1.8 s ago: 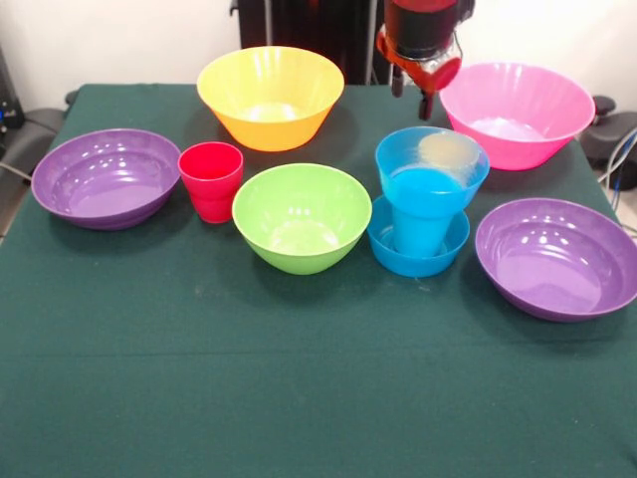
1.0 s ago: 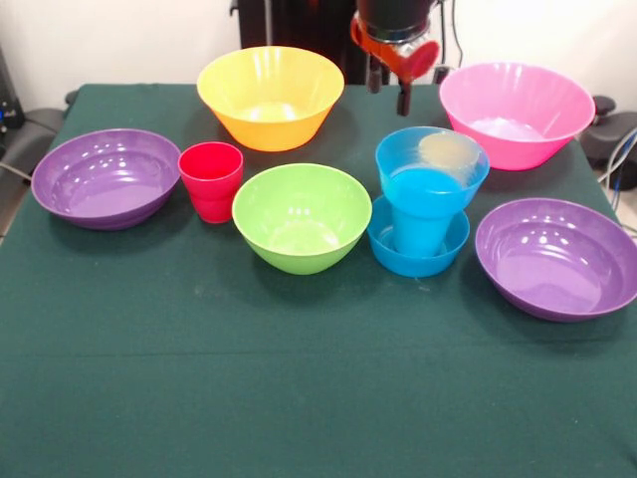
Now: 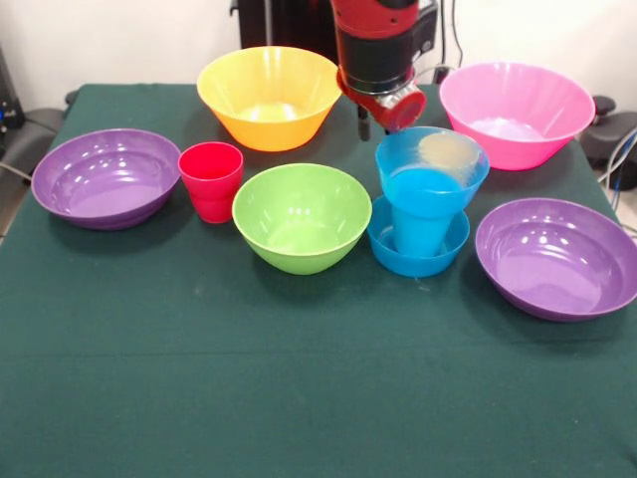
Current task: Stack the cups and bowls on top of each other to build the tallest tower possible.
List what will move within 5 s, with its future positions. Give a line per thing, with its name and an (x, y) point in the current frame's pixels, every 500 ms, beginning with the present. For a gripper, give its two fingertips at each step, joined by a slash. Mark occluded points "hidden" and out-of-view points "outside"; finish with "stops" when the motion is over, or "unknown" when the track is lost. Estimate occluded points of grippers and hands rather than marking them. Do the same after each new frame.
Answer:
translucent blue bowl: (432, 170) (409, 166) (369, 167) (359, 181) (353, 191) (336, 206) (328, 212) stops
gripper: (384, 152)/(365, 133) (394, 154)/(375, 135) (397, 149)/(377, 129) (390, 155)/(370, 136) (385, 165)/(365, 145) (387, 163)/(367, 142) (398, 130)/(377, 108) (401, 117)/(379, 94) (394, 131)/(371, 108) (377, 159)/(355, 136) (375, 172)/(354, 148)

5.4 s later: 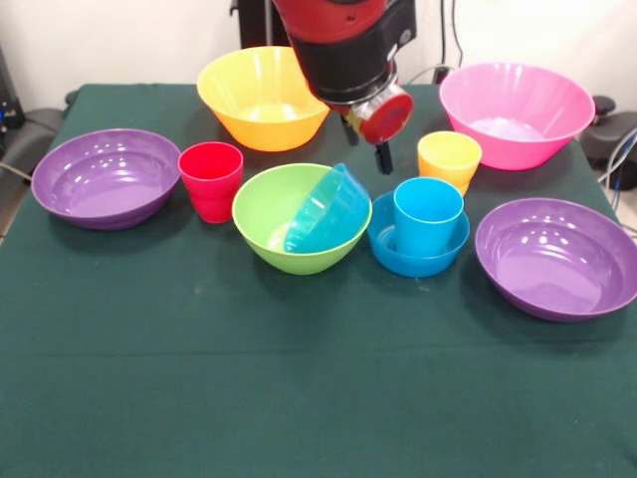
red cup: (211, 181) (211, 181) (211, 181) (211, 181) (211, 181) (211, 181) (210, 181) (209, 181) (209, 181) (213, 172) (217, 158)
gripper: (378, 168)/(355, 144) (376, 161)/(352, 138) (297, 166)/(279, 142) (248, 159)/(231, 135) (253, 179)/(235, 157) (248, 176)/(228, 155) (242, 163)/(221, 142) (239, 171)/(218, 152) (238, 173)/(216, 154) (241, 170)/(220, 151) (241, 153)/(241, 153)

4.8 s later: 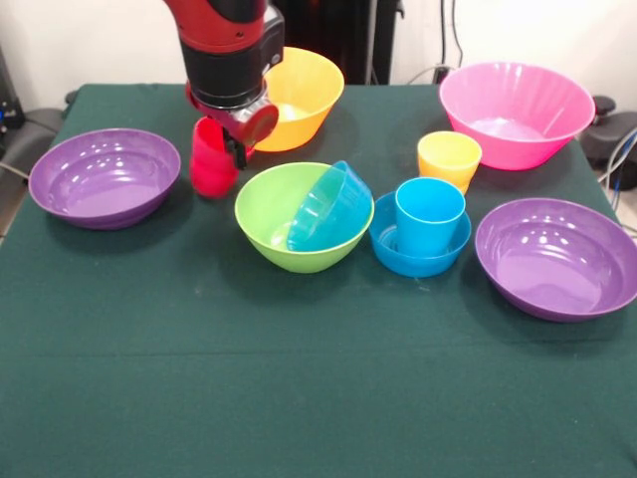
red cup: (218, 157) (215, 159) (211, 159) (208, 118) (214, 108) (235, 124) (270, 150) (341, 165) (427, 160) (479, 162) (502, 162)
gripper: (244, 160)/(233, 151) (241, 152)/(241, 152) (238, 151)/(238, 151) (234, 118)/(234, 118) (237, 93)/(237, 93) (252, 112)/(252, 112) (284, 137)/(284, 137) (347, 155)/(347, 155) (441, 153)/(441, 153) (504, 154)/(504, 154) (535, 151)/(535, 151)

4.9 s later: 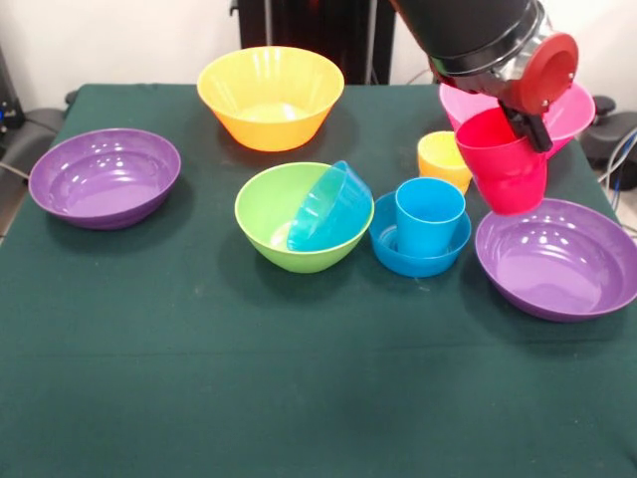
red cup: (504, 160) (498, 166) (497, 153) (522, 115) (540, 70) (502, 63) (445, 98) (416, 127) (408, 141) (422, 152) (443, 148)
blue cup: (429, 218) (429, 218) (429, 218) (429, 218) (429, 218) (429, 218) (429, 218) (427, 217) (414, 211) (418, 205) (430, 190)
yellow cup: (448, 167) (448, 167) (448, 167) (448, 167) (448, 167) (448, 167) (448, 167) (448, 167) (448, 167) (453, 167) (463, 163)
gripper: (533, 151)/(533, 151) (530, 158)/(530, 158) (514, 159)/(514, 159) (550, 117)/(550, 117) (591, 57)/(591, 57) (551, 34)/(551, 34) (479, 80)/(479, 80) (441, 118)/(441, 118) (427, 135)/(427, 135) (446, 141)/(446, 141) (469, 135)/(469, 135)

